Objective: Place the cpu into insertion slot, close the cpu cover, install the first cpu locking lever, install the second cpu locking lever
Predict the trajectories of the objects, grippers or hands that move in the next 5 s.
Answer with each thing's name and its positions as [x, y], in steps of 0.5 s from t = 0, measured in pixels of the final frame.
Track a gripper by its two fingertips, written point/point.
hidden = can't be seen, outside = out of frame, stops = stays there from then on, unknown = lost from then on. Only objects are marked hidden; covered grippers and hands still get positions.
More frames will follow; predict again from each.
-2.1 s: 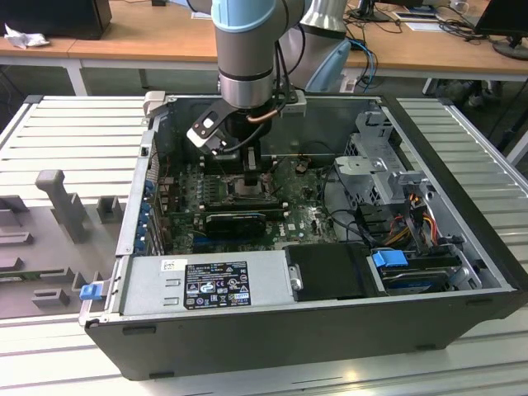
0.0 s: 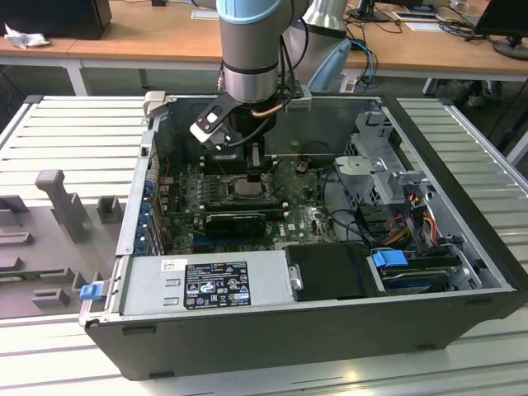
gripper: [254, 182]/[254, 182] [254, 178]/[254, 178] [261, 178]/[261, 178] [269, 171]/[269, 170] [276, 169]/[276, 169] [281, 165]/[281, 165] [290, 165]/[290, 165] [299, 165]/[299, 165] [303, 168]/[303, 168] [297, 170]/[297, 169] [295, 170]/[295, 169]

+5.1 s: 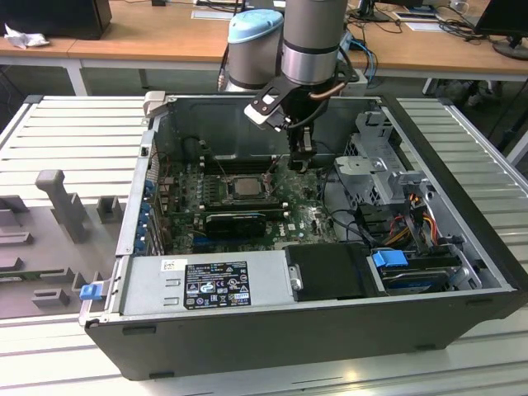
metal CPU socket cover: [270, 177] [269, 177] [268, 176] [268, 176] [267, 175] [266, 175] [254, 183] [249, 186] stops
gripper: [295, 170]/[295, 169] [293, 170]/[293, 169] [290, 170]/[290, 169] [286, 170]/[286, 170] [282, 170]/[282, 170] [278, 170]/[277, 170] [273, 170]/[273, 170] [270, 172]/[270, 172] [267, 174]/[267, 174] [258, 176]/[258, 176] [253, 177]/[253, 176]

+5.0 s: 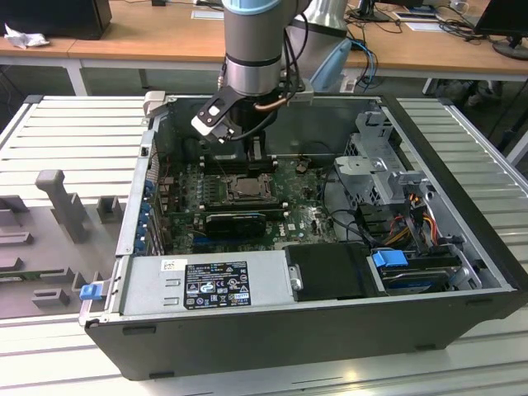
gripper: [253, 177]/[253, 176] [251, 177]/[251, 176] [249, 176]/[249, 175] [249, 169]/[249, 169] [250, 160]/[250, 159] [250, 154]/[250, 154] stops

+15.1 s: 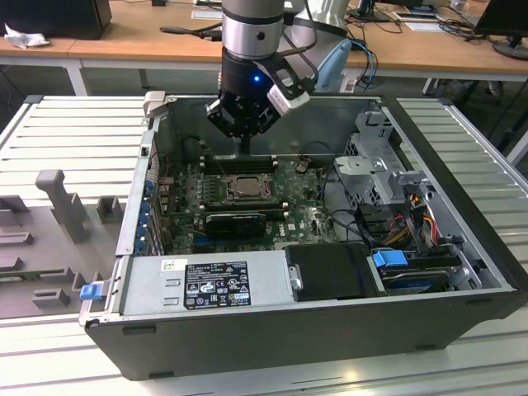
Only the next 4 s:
gripper: [244, 153]/[243, 153] [241, 154]/[241, 154] [242, 157]/[241, 157] [242, 159]/[242, 159] [238, 159]/[238, 159] [230, 160]/[230, 160] [230, 161]/[230, 161] [229, 161]/[229, 161] [222, 162]/[221, 162]

